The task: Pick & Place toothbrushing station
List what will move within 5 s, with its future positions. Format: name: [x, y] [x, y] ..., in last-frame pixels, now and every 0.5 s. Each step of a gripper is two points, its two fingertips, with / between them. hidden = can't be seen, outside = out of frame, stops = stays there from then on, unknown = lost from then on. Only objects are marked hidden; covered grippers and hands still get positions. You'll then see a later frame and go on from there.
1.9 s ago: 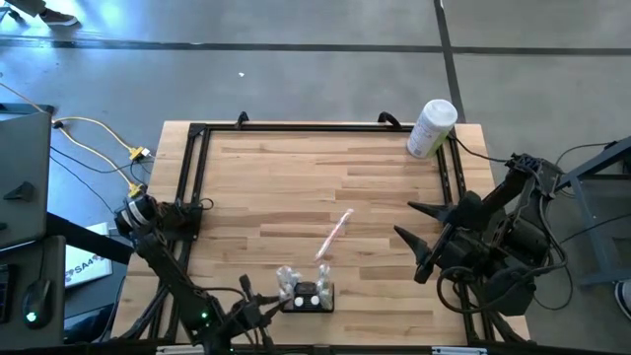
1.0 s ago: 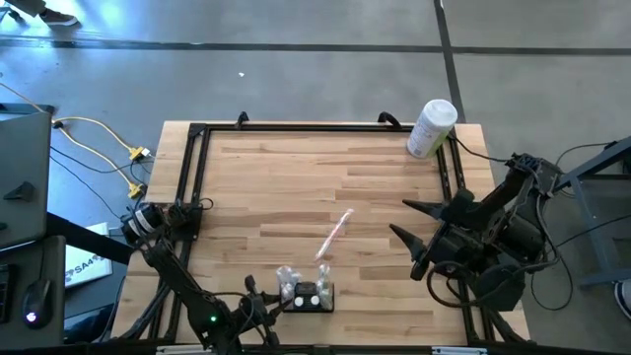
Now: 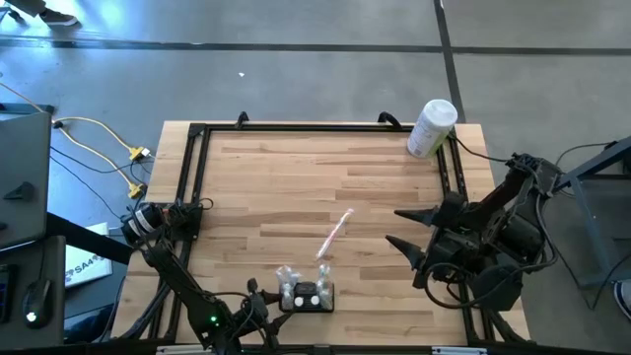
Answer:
pink toothbrush in clear wrapper: [334, 234] [334, 234] [334, 234] [334, 234] [334, 234] [334, 234] [333, 233] [332, 233] [330, 233] [323, 227] [314, 224]
robot's left gripper: [291, 295]/[296, 309] [290, 295]/[296, 311] [283, 285]/[289, 302] [318, 225]/[322, 237] [343, 220]/[346, 229] [343, 218]/[349, 227] [338, 223]/[346, 231] [329, 228]/[336, 235] [325, 236]/[325, 237] [327, 225]/[327, 225] [330, 201]/[330, 202]
robot's right gripper: [386, 235]/[394, 211] [390, 247]/[396, 223] [392, 243]/[398, 219] [396, 252]/[399, 229] [402, 253]/[405, 230] [402, 255]/[405, 233] [405, 261]/[407, 238] [406, 261]/[408, 238] [406, 261]/[408, 238] [409, 265]/[410, 241] [411, 268]/[412, 244]

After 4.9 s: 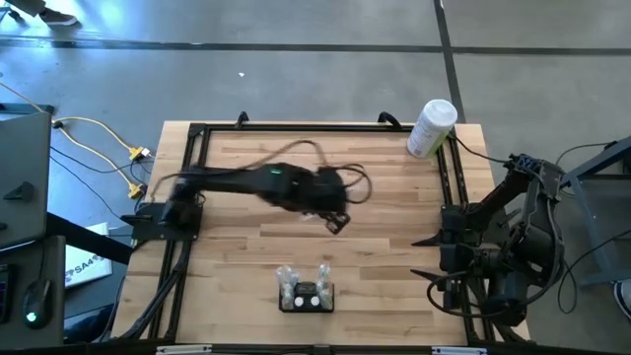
pink toothbrush in clear wrapper: [321, 208] [286, 287] [268, 331] [279, 321] [285, 311] [270, 286] [258, 283] [262, 293] [271, 297] [277, 293] [277, 290]
robot's left gripper: [332, 202]/[332, 202] [305, 262]/[305, 262] [263, 343]/[263, 343] [284, 322]/[284, 322] [283, 312]/[283, 312] [274, 294]/[274, 294] [259, 271]/[259, 271] [263, 293]/[263, 293] [269, 296]/[269, 296] [274, 294]/[274, 294] [274, 292]/[274, 292]
robot's right gripper: [411, 267]/[412, 244] [410, 265]/[411, 241] [405, 250]/[409, 226] [401, 245]/[406, 222] [401, 251]/[405, 227] stops

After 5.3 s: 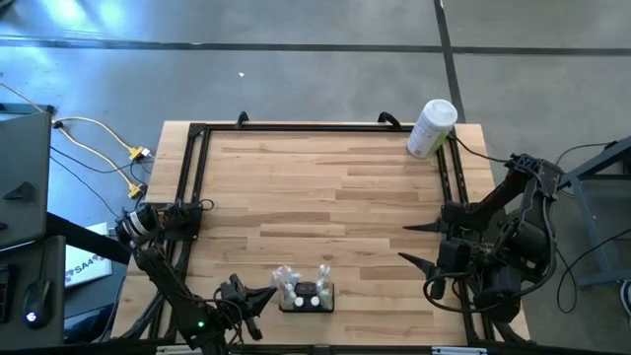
robot's left gripper: [276, 288]/[276, 288] [278, 290]/[278, 290] [278, 294]/[278, 294] [279, 291]/[279, 291] [279, 291]/[279, 291] [280, 292]/[280, 292] [283, 289]/[283, 289] [283, 293]/[284, 295] [281, 292]/[284, 298] [267, 294]/[269, 300] [263, 255]/[264, 259]
robot's right gripper: [399, 250]/[403, 226] [399, 250]/[403, 226] [396, 246]/[401, 222] [396, 245]/[401, 222] [393, 243]/[398, 220] [392, 241]/[397, 218] [391, 242]/[396, 219] [391, 244]/[395, 220] [390, 245]/[395, 221] [390, 243]/[395, 220] [387, 224]/[397, 201]

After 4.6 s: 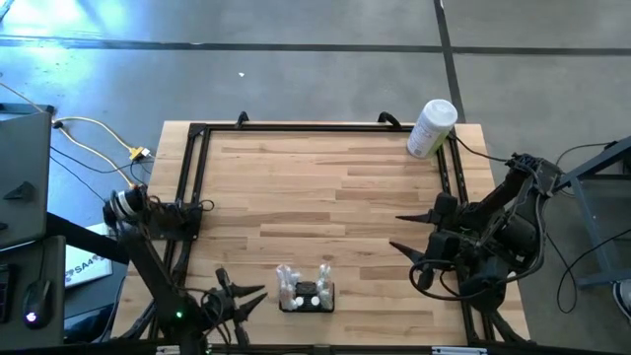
robot's left gripper: [264, 288]/[267, 295] [258, 242]/[258, 243] [223, 189]/[223, 189] [216, 191]/[216, 191] [211, 201]/[211, 201] [215, 204]/[215, 204] [215, 203]/[215, 203] [221, 207]/[221, 207] [230, 240]/[230, 240] [231, 250]/[231, 250] [233, 249]/[233, 249]
robot's right gripper: [390, 239]/[395, 216] [387, 217]/[397, 195] [415, 170]/[422, 160] [433, 164]/[434, 163] [435, 167]/[436, 166] [424, 187]/[424, 186] [417, 197]/[417, 196] [415, 199]/[415, 198] [414, 198]/[415, 197] stops

